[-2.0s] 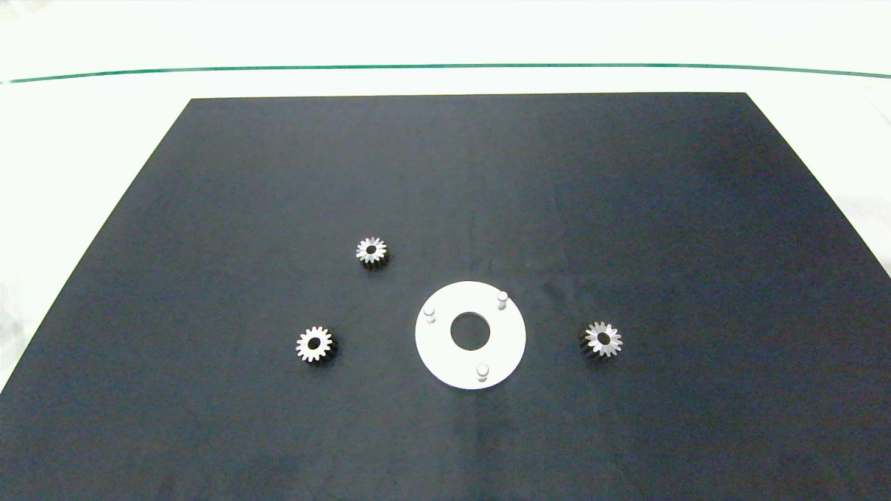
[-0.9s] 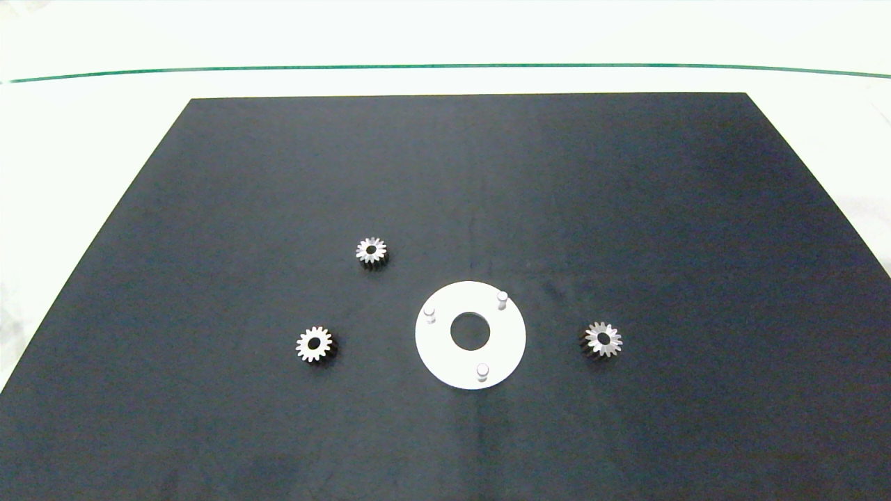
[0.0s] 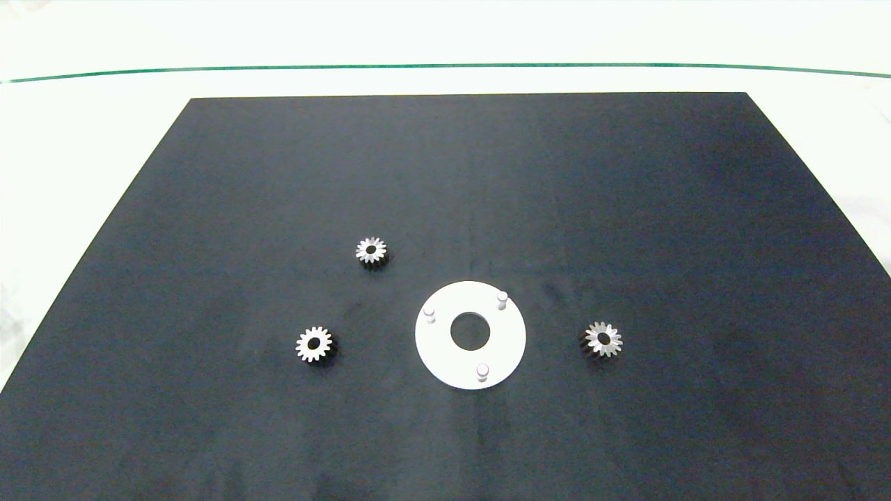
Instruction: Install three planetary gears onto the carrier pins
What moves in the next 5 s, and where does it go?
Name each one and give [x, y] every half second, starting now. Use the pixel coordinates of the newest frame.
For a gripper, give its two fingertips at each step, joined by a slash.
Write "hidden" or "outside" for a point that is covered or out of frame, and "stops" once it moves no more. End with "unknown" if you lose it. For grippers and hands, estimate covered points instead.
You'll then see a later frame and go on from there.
robot's left gripper: outside outside/[81, 327] outside/[92, 322] outside/[94, 325] outside/[86, 329] outside/[80, 328] outside/[79, 329] outside/[78, 326] outside/[76, 318] stops
robot's right gripper: outside [781, 339]/[855, 288] [697, 353]/[752, 298] [636, 346]/[685, 294] [603, 358]/[650, 304] [584, 356]/[630, 304] [582, 362]/[626, 309] [586, 362]/[628, 311] [586, 361]/[621, 318] [587, 357]/[615, 323] [591, 351]/[613, 325]

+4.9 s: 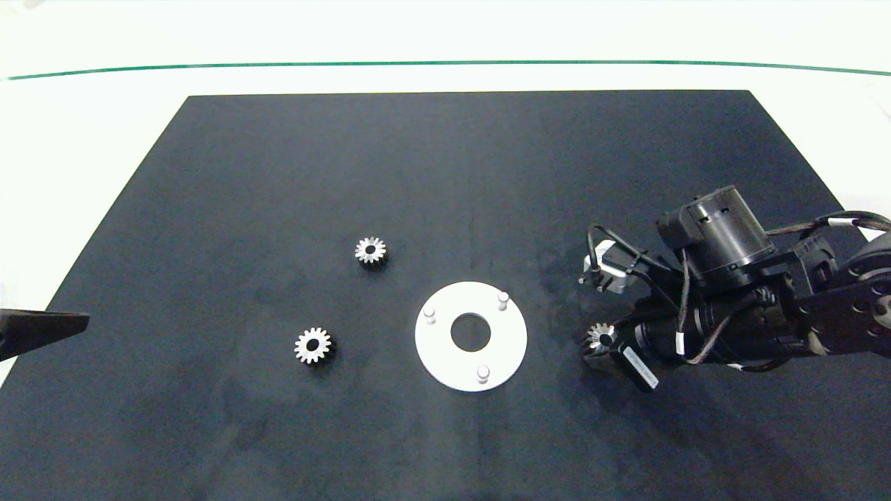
small silver gear: [603, 341] [600, 340] [595, 336] [598, 309] [564, 283] [518, 281] [506, 286] stops
robot's right gripper: [590, 352]/[613, 324] [592, 350]/[608, 330] [589, 343]/[598, 331] [596, 315]/[603, 306] [569, 272]/[577, 263] [511, 280]/[520, 271] [497, 289]/[505, 280] stops

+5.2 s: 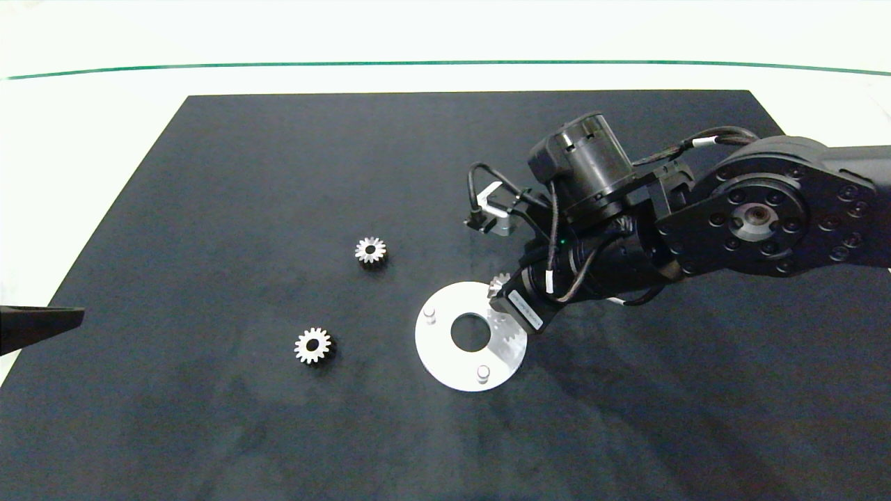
robot's left gripper: outside/[70, 310] outside/[66, 310] outside/[65, 310] outside/[62, 312] outside/[66, 313] [73, 305]/[170, 349] [169, 323]/[253, 367] [200, 329]/[280, 371] [230, 329]/[307, 373] [239, 334]/[316, 380] [261, 330]/[335, 371]
robot's right gripper: [499, 292]/[507, 283] [499, 289]/[507, 281] [497, 291]/[505, 282] [473, 315]/[521, 261] [478, 302]/[529, 248] [601, 226]/[669, 178] [709, 206]/[794, 156] [722, 238]/[808, 188] [721, 254]/[806, 205] [724, 256]/[810, 207] [739, 265]/[826, 214]

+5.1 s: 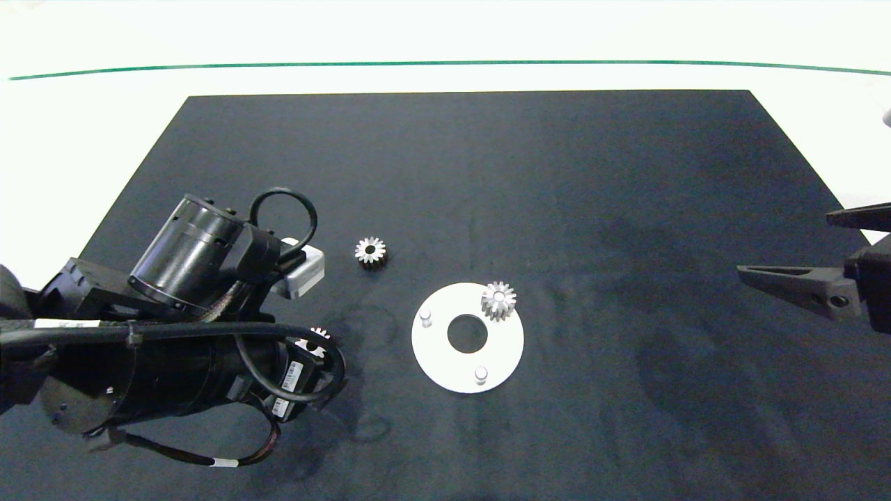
robot's left gripper: [264, 333]/[338, 374] [274, 334]/[346, 372] [277, 329]/[348, 364] [276, 332]/[346, 366] [282, 334]/[351, 368] [286, 337]/[351, 369] [291, 337]/[346, 363] [300, 336]/[344, 356] [304, 338]/[339, 354] [309, 340]/[332, 350] [325, 341]/[338, 347]
robot's right gripper: [743, 264]/[830, 212] [750, 272]/[838, 219] [753, 275]/[841, 222] [762, 275]/[852, 221] [767, 279]/[856, 225] [772, 283]/[862, 229] [782, 284]/[873, 228] [793, 290]/[886, 234] [797, 290]/[890, 233] [794, 292]/[886, 236] [792, 296]/[883, 239]

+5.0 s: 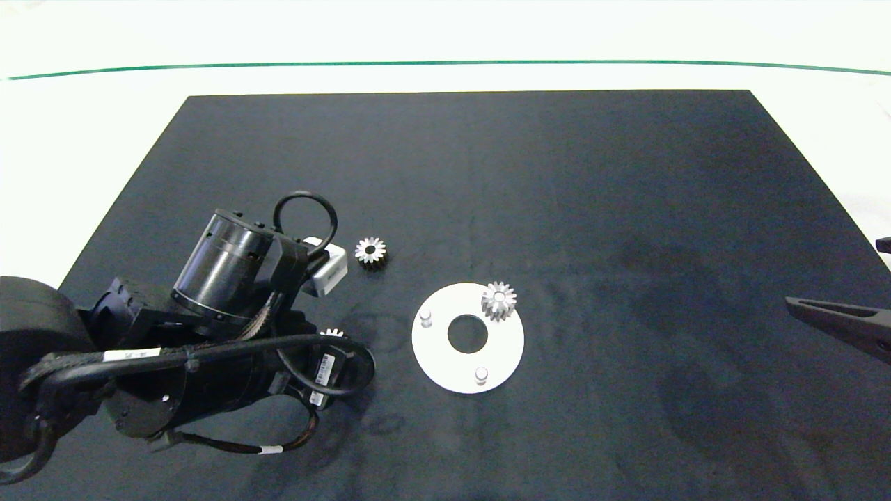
small silver gear: [331, 347] [372, 367] [380, 360] [392, 350] [428, 354] hidden hidden hidden hidden hidden hidden
robot's left gripper: [325, 341]/[338, 347] [370, 367]/[377, 372] [363, 353]/[370, 358] [391, 354]/[399, 360] [423, 346]/[430, 352] [423, 305]/[430, 311] [464, 349]/[471, 357] [485, 355]/[491, 362] [486, 353]/[491, 360] [464, 349]/[469, 356] [481, 361]/[486, 369]
robot's right gripper: [792, 296]/[883, 239] [792, 303]/[883, 246] [814, 307]/outside [835, 295]/outside [851, 299]/outside [860, 302]/outside [871, 310]/outside outside outside stops

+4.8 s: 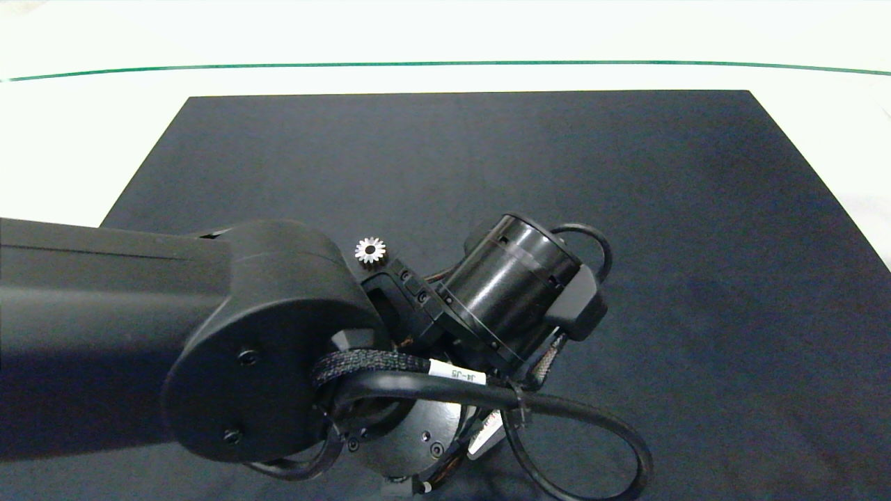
robot's left gripper: [470, 357]/[475, 364] [488, 360]/[493, 367] [482, 361]/[487, 368] [485, 360]/[490, 367] [485, 361]/[490, 368] [484, 361]/[489, 368] [479, 358]/[484, 365] [475, 358]/[480, 365] [464, 344]/[489, 378] [448, 325]/[503, 403] [411, 258]/[478, 328]

